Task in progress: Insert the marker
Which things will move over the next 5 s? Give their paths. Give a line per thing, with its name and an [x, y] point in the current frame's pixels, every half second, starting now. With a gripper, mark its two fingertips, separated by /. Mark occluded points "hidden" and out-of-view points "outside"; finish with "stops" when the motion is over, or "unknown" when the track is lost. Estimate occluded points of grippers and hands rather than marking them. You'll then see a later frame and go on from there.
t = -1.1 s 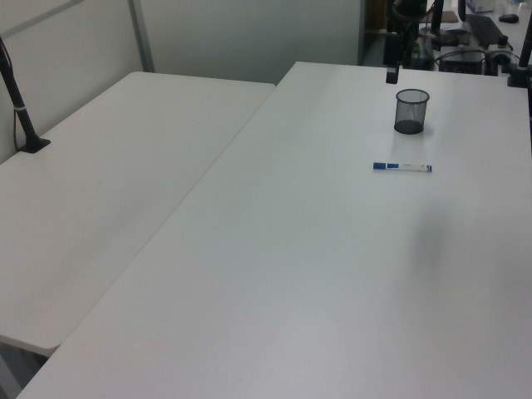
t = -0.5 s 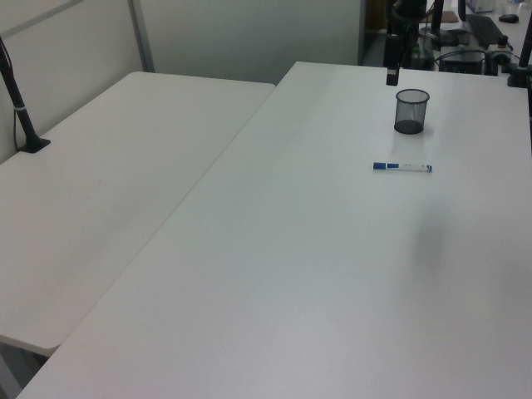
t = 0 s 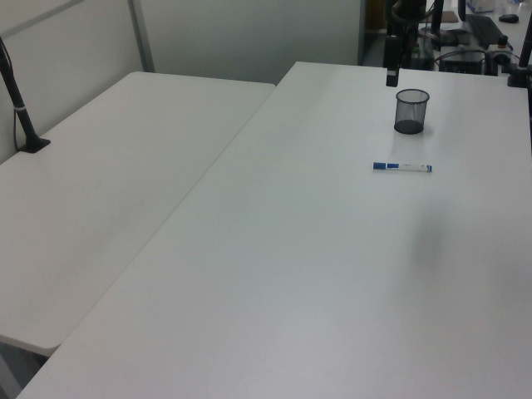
blue and white marker: [402, 167] [402, 167] [402, 167] [402, 167] [402, 167] [402, 166] [399, 162] [391, 110] [392, 80] [399, 79] [407, 94]
gripper: [404, 68]/[392, 85] [404, 73]/[395, 90] [395, 97]/[387, 112] [394, 130]/[389, 145] [390, 156]/[388, 168] [385, 164]/[384, 171] [382, 163]/[382, 166] [372, 106]/[371, 109] [377, 67]/[374, 70] [386, 65]/[383, 68] [393, 76]/[389, 80]

